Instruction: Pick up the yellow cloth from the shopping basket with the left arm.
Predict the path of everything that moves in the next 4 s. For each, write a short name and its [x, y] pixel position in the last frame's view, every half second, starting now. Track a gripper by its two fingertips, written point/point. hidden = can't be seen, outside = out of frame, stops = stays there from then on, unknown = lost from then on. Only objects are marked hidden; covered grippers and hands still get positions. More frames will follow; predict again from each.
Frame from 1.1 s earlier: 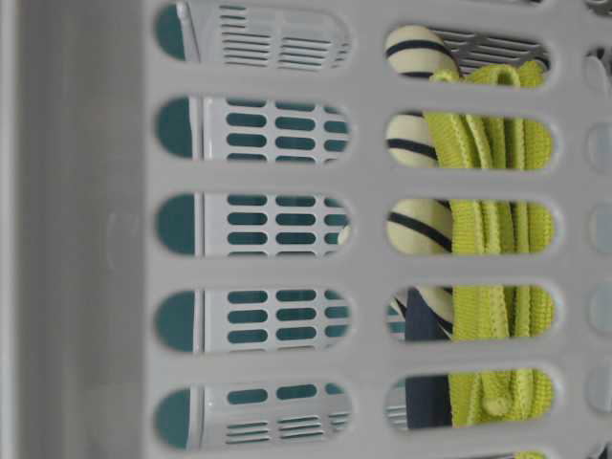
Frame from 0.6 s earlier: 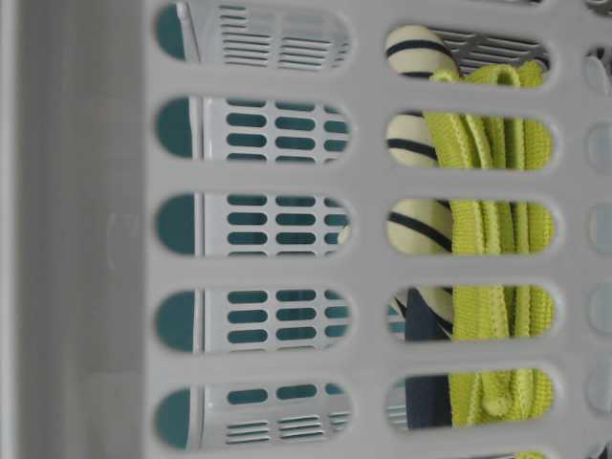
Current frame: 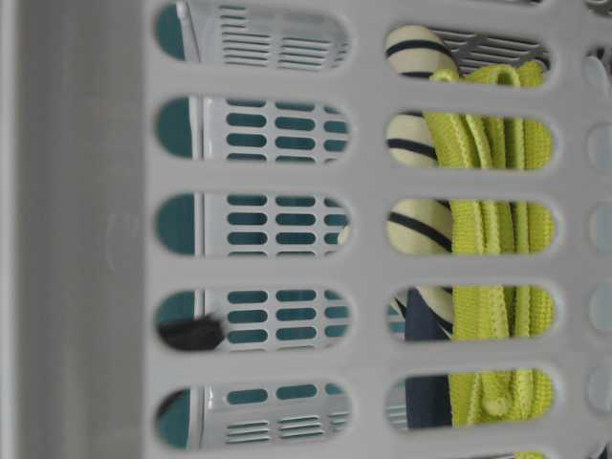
yellow cloth: [497, 260] [497, 260] [498, 257] [403, 248] [266, 239] hidden hidden hidden hidden
black robot gripper: [226, 327]/[208, 368] [464, 249]/[462, 274] [547, 247]/[553, 275] [451, 240]/[447, 262] [306, 235]/[302, 260] outside outside outside outside

